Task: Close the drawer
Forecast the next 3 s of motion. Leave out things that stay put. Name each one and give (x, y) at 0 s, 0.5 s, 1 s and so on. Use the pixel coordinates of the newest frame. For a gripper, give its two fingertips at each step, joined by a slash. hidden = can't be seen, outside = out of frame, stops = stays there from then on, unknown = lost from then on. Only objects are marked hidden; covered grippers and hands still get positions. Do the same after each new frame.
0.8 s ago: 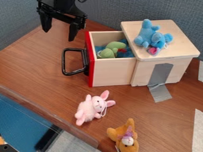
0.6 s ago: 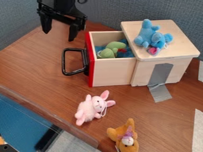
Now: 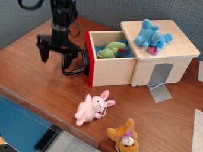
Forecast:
wooden drawer with red front: (110, 59) (109, 58) (111, 59) (119, 59) (133, 59) (142, 58) (147, 58)
black robot gripper: (45, 62)/(65, 69) (47, 70)/(66, 73) (53, 75)/(67, 76) (63, 76)/(75, 77) (78, 76)/(89, 76) (83, 77)/(100, 79) (86, 78)/(106, 81)

